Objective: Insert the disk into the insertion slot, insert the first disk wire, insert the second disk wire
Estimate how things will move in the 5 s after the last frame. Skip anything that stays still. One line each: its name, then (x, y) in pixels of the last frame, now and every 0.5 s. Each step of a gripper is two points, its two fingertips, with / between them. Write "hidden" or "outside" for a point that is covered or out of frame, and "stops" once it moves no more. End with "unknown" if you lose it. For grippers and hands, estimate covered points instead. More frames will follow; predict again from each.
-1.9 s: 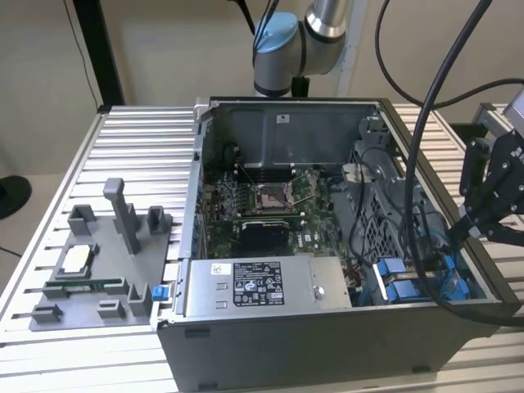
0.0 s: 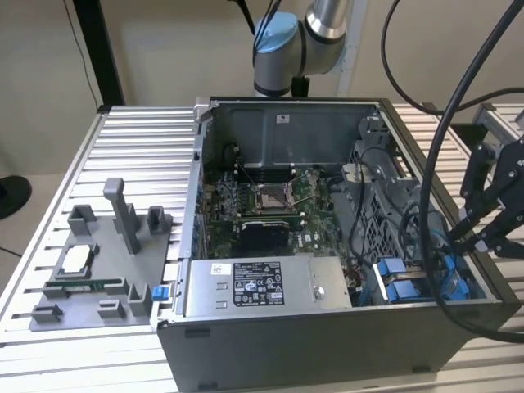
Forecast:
black disk power cable: (423, 228) (422, 228) (421, 228) (422, 226) (423, 224) (424, 222) (426, 214) (427, 207) (425, 204) stops
black two-finger gripper: (447, 238)/(456, 252) (446, 241)/(453, 251) (445, 243)/(450, 250) (446, 241)/(451, 247) (448, 238)/(453, 243) (451, 234)/(455, 239) (455, 222)/(459, 227) (457, 211)/(461, 216) (454, 207)/(458, 212) (451, 207)/(455, 212) (447, 207)/(451, 212)

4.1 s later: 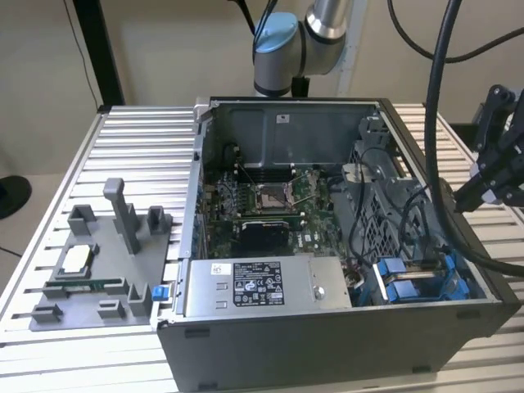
black disk power cable: (424, 204) (422, 204) (421, 204) (419, 203) (417, 203) (416, 203) (416, 203) (416, 203) (415, 205) (413, 208) (409, 211)
black two-finger gripper: (454, 206)/(458, 211) (450, 207)/(454, 212) (447, 207)/(451, 212) (443, 207)/(447, 212) (439, 208)/(444, 213) (438, 208)/(442, 213) (437, 208)/(441, 213) (437, 208)/(441, 213) (436, 211)/(440, 216) (432, 217)/(436, 222) (425, 222)/(429, 227)

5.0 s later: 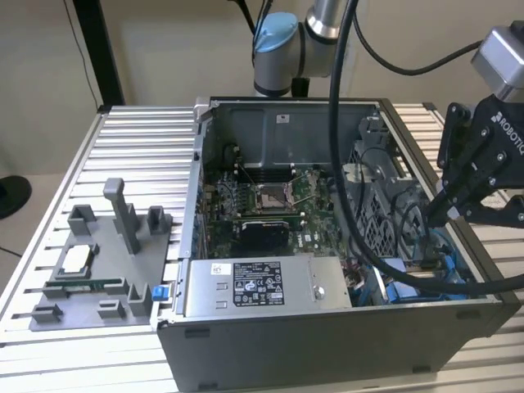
black disk power cable: (409, 211) (409, 213) (409, 214) (408, 215) (408, 216) (408, 217) (408, 218) (408, 220) (408, 220) stops
black two-finger gripper: (425, 222)/(429, 227) (423, 224)/(427, 229) (423, 227)/(427, 232) (422, 229)/(426, 233) (422, 230)/(426, 235) (421, 232)/(425, 237) (421, 234)/(425, 238) (420, 235)/(424, 240) (420, 236)/(424, 241) (418, 239)/(422, 244) (416, 243)/(420, 248)

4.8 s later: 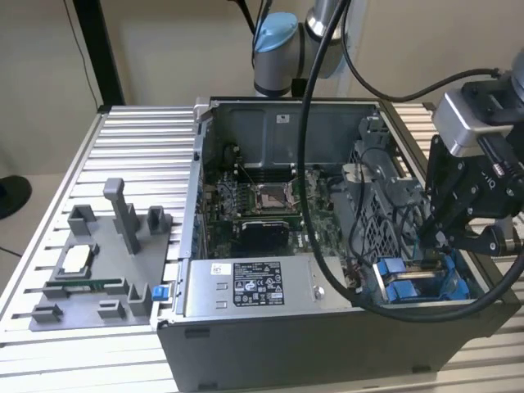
black two-finger gripper: (417, 242)/(421, 246) (415, 245)/(419, 250) (414, 247)/(418, 252) (414, 248)/(418, 253) (413, 249)/(417, 253) (413, 249)/(417, 254) (413, 250)/(417, 255) stops

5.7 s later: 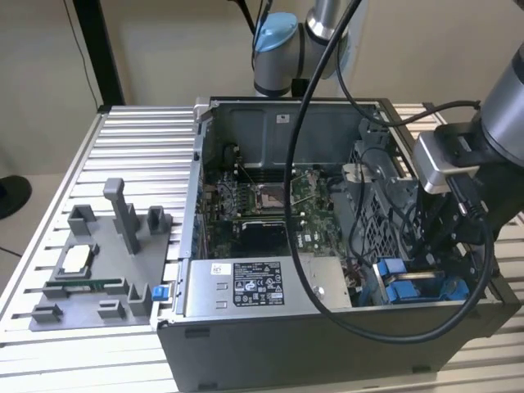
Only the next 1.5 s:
black two-finger gripper: (410, 256)/(414, 261) (413, 250)/(417, 255) (419, 241)/(423, 246) (424, 237)/(428, 242)

